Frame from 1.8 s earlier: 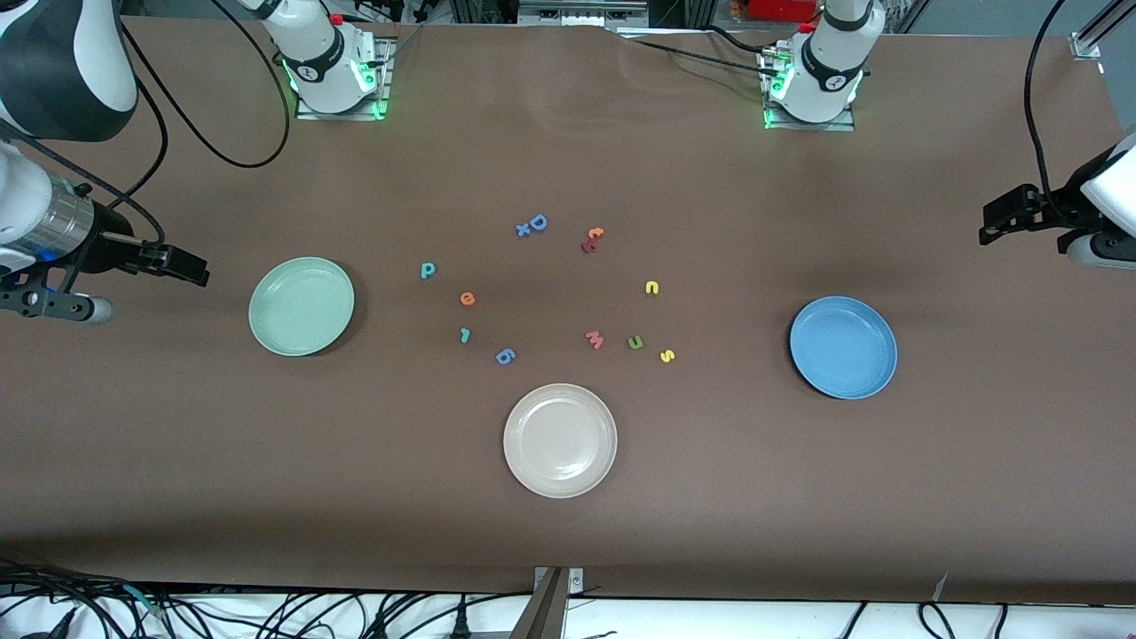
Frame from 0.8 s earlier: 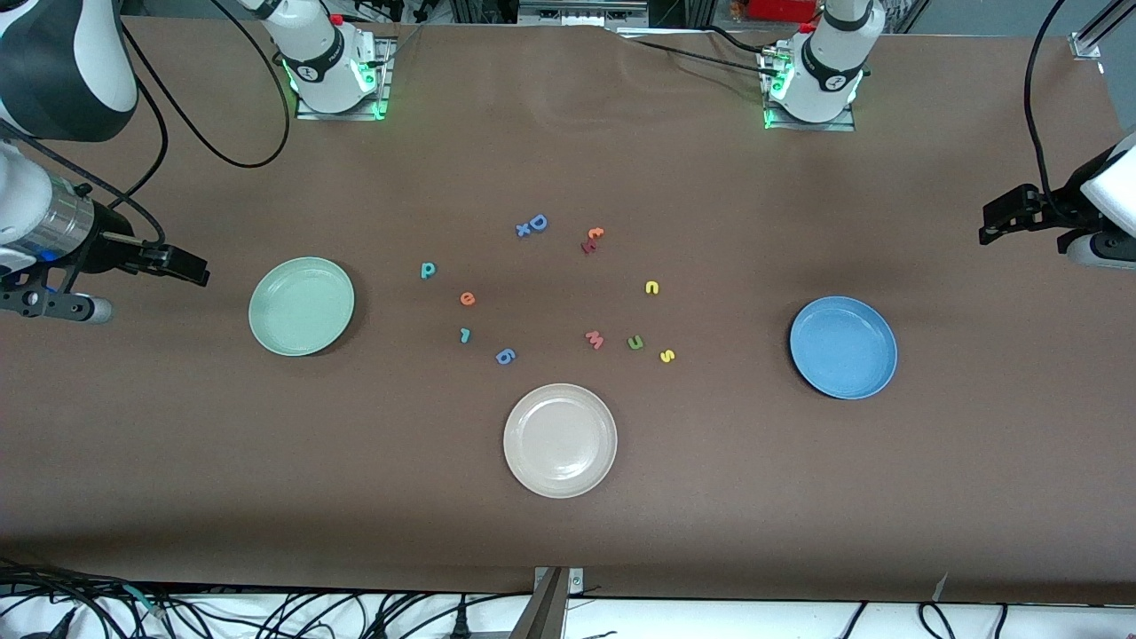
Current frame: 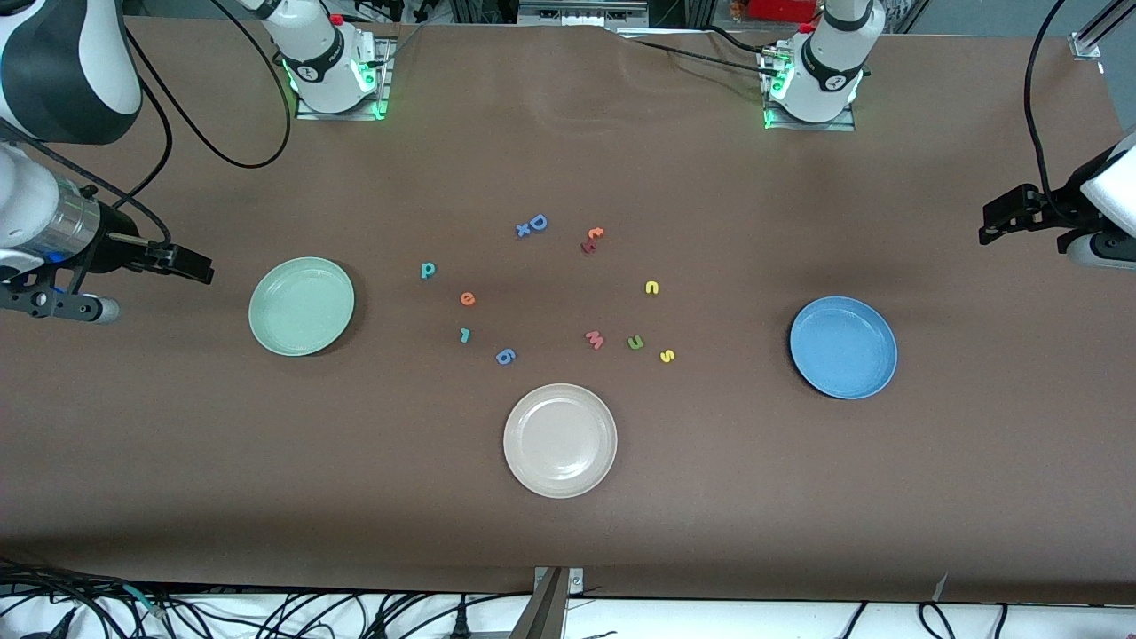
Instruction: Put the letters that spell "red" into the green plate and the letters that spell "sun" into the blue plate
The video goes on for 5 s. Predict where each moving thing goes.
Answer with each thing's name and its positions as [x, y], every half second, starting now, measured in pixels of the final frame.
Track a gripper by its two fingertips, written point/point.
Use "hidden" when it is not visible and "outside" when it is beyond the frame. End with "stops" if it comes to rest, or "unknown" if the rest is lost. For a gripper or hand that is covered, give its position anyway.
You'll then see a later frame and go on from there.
robot's left gripper: [983, 237]/[1056, 244] [983, 237]/[1056, 244] [983, 237]/[1056, 244] [983, 237]/[1056, 244] [983, 237]/[1056, 244] [983, 236]/[1056, 244] [958, 242]/[1025, 252] [910, 274]/[973, 286] [838, 288]/[900, 296] [716, 286]/[775, 298] [674, 289]/[729, 304]
robot's right gripper: [147, 267]/[208, 278] [147, 267]/[209, 277] [147, 267]/[209, 277] [149, 266]/[210, 277] [152, 265]/[213, 278] [210, 261]/[268, 279] [340, 268]/[390, 288] [378, 266]/[423, 282] [397, 265]/[441, 273] [402, 269]/[440, 275] [407, 272]/[440, 277]

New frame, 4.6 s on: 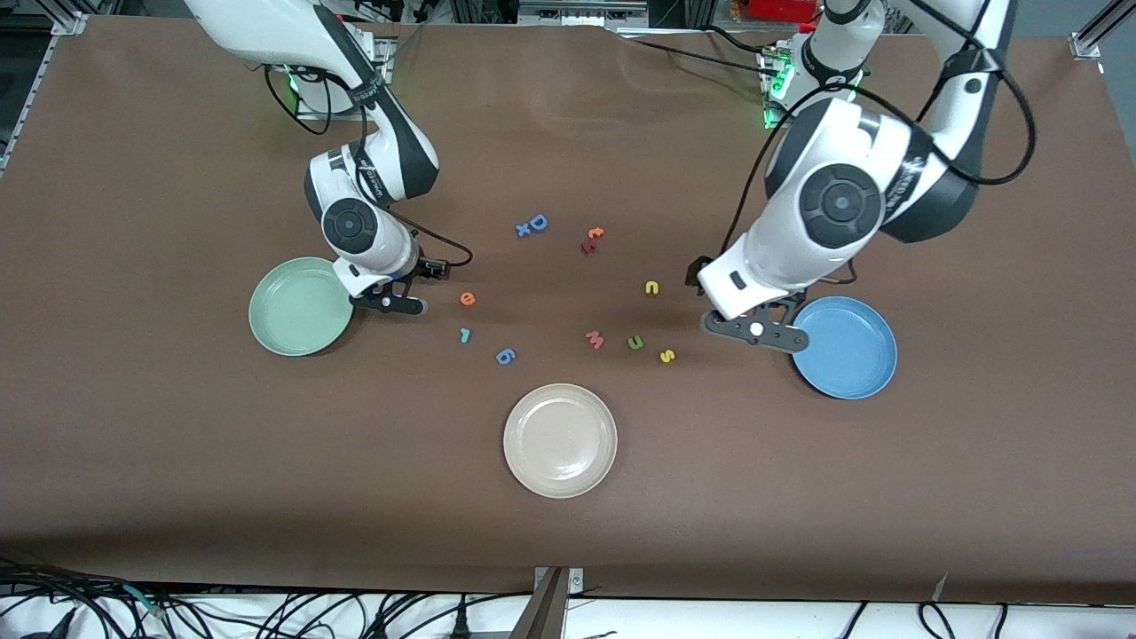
robot's left gripper: [703, 288]/[762, 302] [670, 291]/[724, 307] [643, 297]/[694, 313] [638, 297]/[686, 312] [634, 284]/[680, 299] [637, 281]/[682, 294] [634, 267]/[678, 278] [630, 264]/[673, 274] [629, 268]/[672, 279] [628, 272]/[670, 282] [626, 280]/[667, 290]

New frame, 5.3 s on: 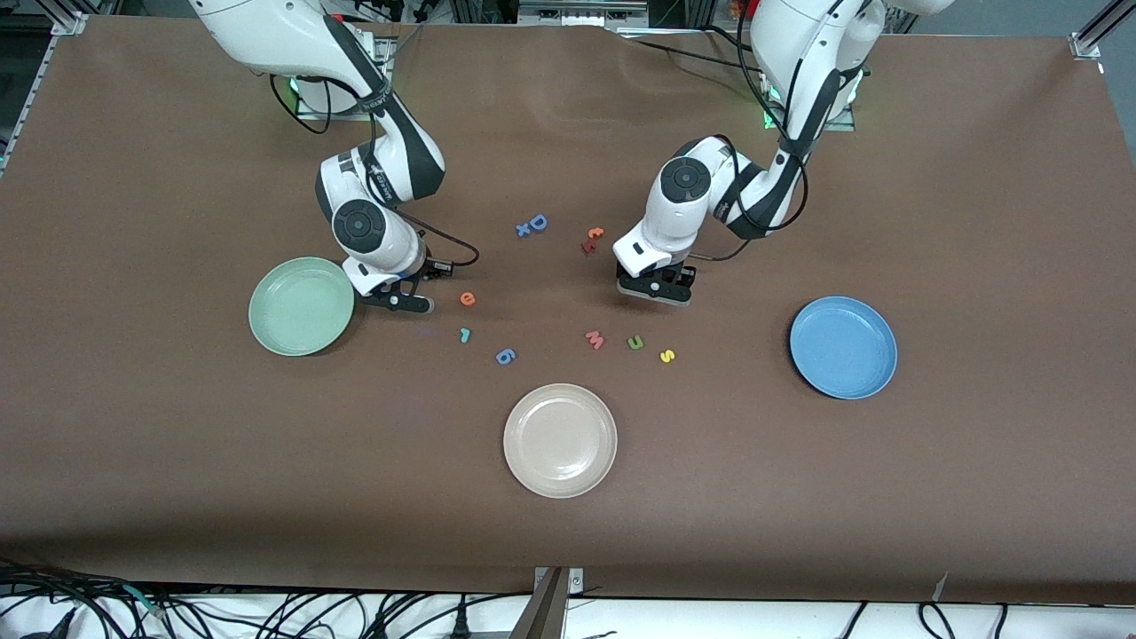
robot's left gripper: [630, 286]/[666, 294] [635, 289]/[661, 295] [636, 289]/[661, 294] [638, 288]/[661, 292] [644, 287]/[658, 290] [646, 288]/[658, 291] [676, 305]/[689, 306] [741, 312]/[755, 314] [789, 306]/[803, 308] [853, 321]/[868, 324] [832, 331]/[862, 338]
robot's right gripper: [424, 272]/[435, 273] [418, 266]/[429, 268] [327, 262]/[340, 263] [274, 288]/[287, 289] [275, 298]/[293, 299] [262, 303]/[310, 305] [347, 305]/[395, 315] [425, 314]/[467, 328] [441, 326]/[481, 339] [452, 331]/[476, 339] [458, 335]/[467, 337]

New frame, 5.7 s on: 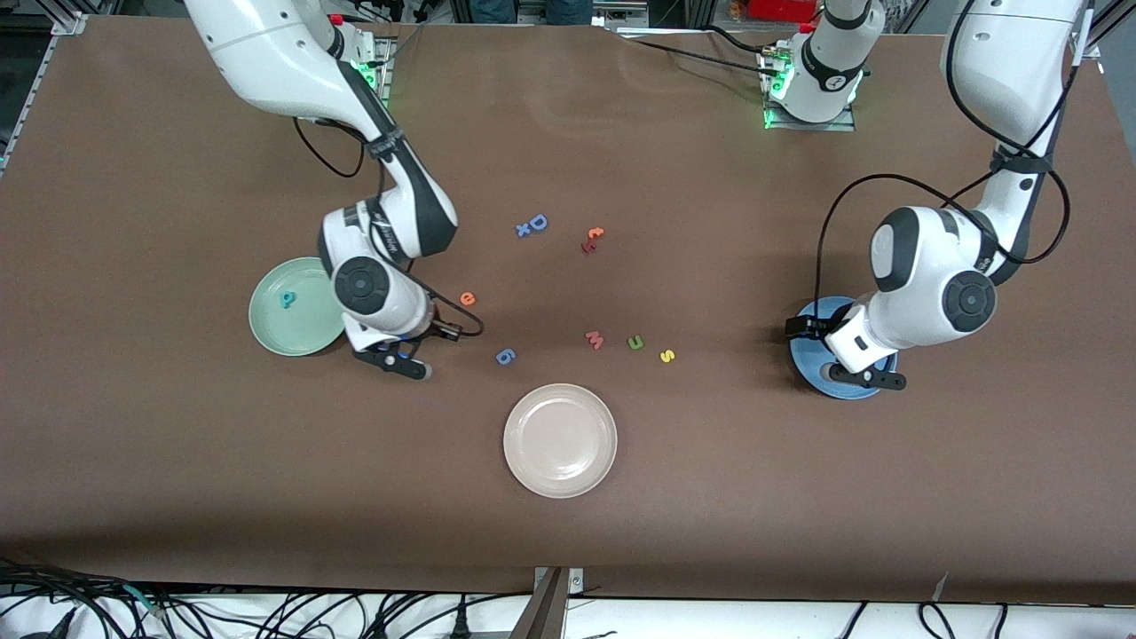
robot's left gripper: [791, 334]/[837, 341] [725, 333]/[772, 334] [702, 352]/[747, 343] [676, 360]/[721, 354] [669, 361]/[714, 355] [652, 354]/[697, 348] [652, 354]/[696, 348] [658, 355]/[687, 350] [657, 359]/[682, 354] stops
robot's right gripper: [436, 329]/[443, 331] [333, 311]/[341, 313] [293, 304]/[300, 305] [291, 303]/[312, 306] [330, 297]/[374, 307] [405, 289]/[446, 305] [435, 290]/[473, 307] [445, 289]/[477, 305] [446, 290]/[477, 305] [453, 292]/[476, 305] [457, 292]/[479, 304]

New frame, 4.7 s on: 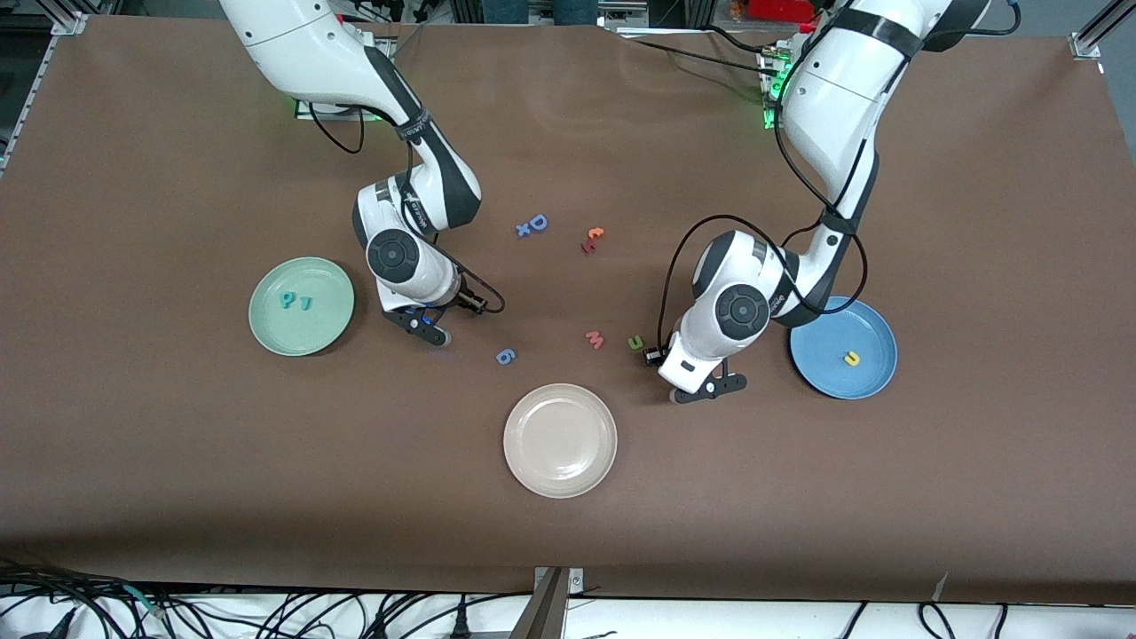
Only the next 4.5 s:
robot's left gripper: [657, 360]/[677, 355] [658, 360]/[674, 356] [660, 360]/[673, 357] [663, 365]/[676, 362] [692, 371]/[705, 369] [739, 367]/[753, 366] [793, 350]/[807, 351] [825, 323]/[839, 325] [840, 320]/[854, 322] [837, 323]/[855, 326]
robot's right gripper: [453, 292]/[477, 305] [460, 294]/[479, 304] [465, 296]/[476, 303] [431, 285]/[444, 291] [330, 289]/[344, 293] [313, 290]/[327, 294] [305, 292]/[335, 298] [227, 270]/[279, 282] [132, 253]/[194, 266] [107, 235]/[172, 247]

